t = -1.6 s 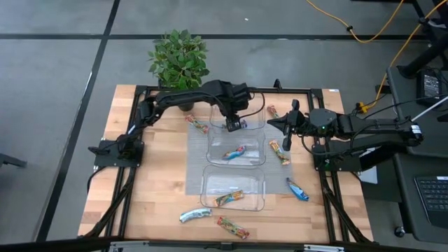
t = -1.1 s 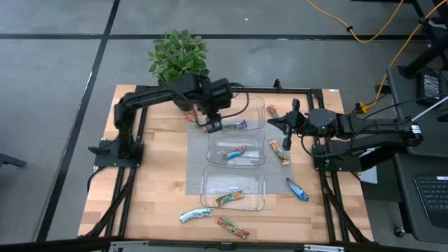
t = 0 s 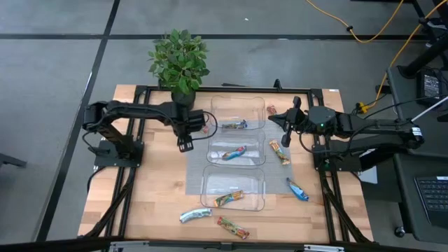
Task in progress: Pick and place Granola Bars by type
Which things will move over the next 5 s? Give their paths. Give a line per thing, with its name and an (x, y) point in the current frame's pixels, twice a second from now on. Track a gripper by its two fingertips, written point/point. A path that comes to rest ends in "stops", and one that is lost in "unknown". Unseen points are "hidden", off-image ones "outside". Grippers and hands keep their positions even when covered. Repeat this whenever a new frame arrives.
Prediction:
robot's left gripper: (186, 134)/(187, 141) (195, 123)/(195, 132) (196, 120)/(196, 129) (196, 122)/(195, 131) (196, 118)/(196, 127) (197, 121)/(196, 129) (196, 125)/(195, 133) (194, 119)/(194, 128) stops

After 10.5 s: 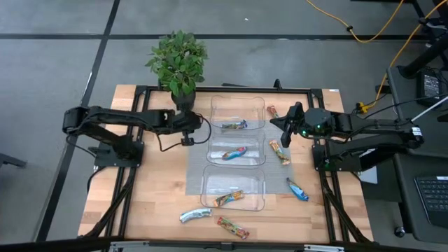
red and green granola bar: hidden hidden hidden (232, 124) (237, 137) (234, 147) (230, 150) stops
robot's left gripper: (196, 121)/(196, 124) (205, 118)/(206, 121) (212, 112)/(212, 116) (235, 125)/(235, 129) (242, 140)/(242, 143) (239, 149)/(239, 151) (231, 151)/(231, 154) (231, 146)/(232, 153) (239, 140)/(239, 147) (231, 156)/(231, 163) (203, 193)/(202, 199)

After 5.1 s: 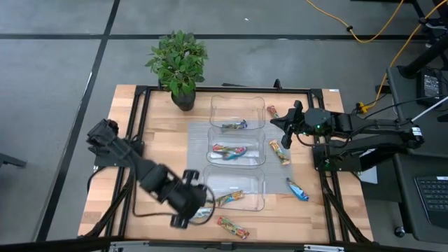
orange granola bar with silver back: (195, 215) (195, 215) (195, 215) (195, 215) (195, 214) (195, 214) (198, 222) (213, 236) (220, 221) (228, 200) (234, 187)
robot's left gripper: (199, 200)/(198, 206) (185, 212)/(185, 218) (186, 211)/(187, 222) (188, 213)/(191, 225) (188, 212)/(191, 221) (187, 215)/(188, 219) (190, 225)/(191, 229) (208, 241)/(208, 245) (216, 227)/(215, 230) (223, 204)/(223, 208) (227, 189)/(228, 192)

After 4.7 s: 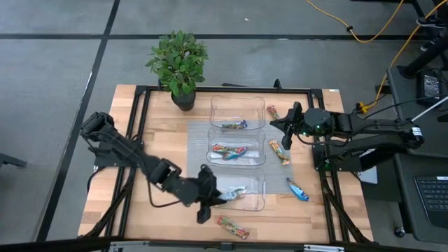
orange granola bar with silver back: (232, 194) (235, 183) (234, 190) (229, 180) (228, 177) hidden hidden (228, 176) stops
robot's left gripper: (226, 199)/(226, 202) (228, 186)/(228, 189) (228, 191)/(228, 194) (223, 187)/(223, 190) (224, 185)/(224, 192) (233, 181)/(232, 190) (234, 190)/(231, 199) (226, 206)/(222, 216) (225, 214)/(222, 224) (231, 231)/(228, 241) (227, 223)/(225, 232)

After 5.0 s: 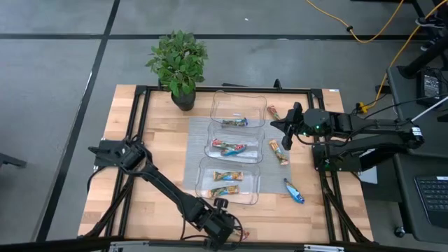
orange granola bar with silver back: (228, 176) (228, 176) (227, 178) (227, 190) hidden hidden hidden (227, 195) stops
red and green granola bar: (233, 228) (233, 228) (232, 230) (237, 231) (245, 226) (255, 216) (266, 206) (259, 178) (240, 142) (236, 129) (240, 133)
orange granola bar: (224, 191) (223, 191) (223, 195) (225, 201) hidden hidden hidden (225, 203) stops
robot's left gripper: (227, 223)/(225, 232) (225, 218)/(223, 226) (224, 220)/(222, 229) (226, 224)/(225, 230) (231, 228)/(231, 229) (238, 230)/(238, 230) (252, 215)/(252, 215) (249, 181)/(249, 181) (220, 138)/(220, 138) (227, 120)/(227, 120) (231, 131)/(231, 131)

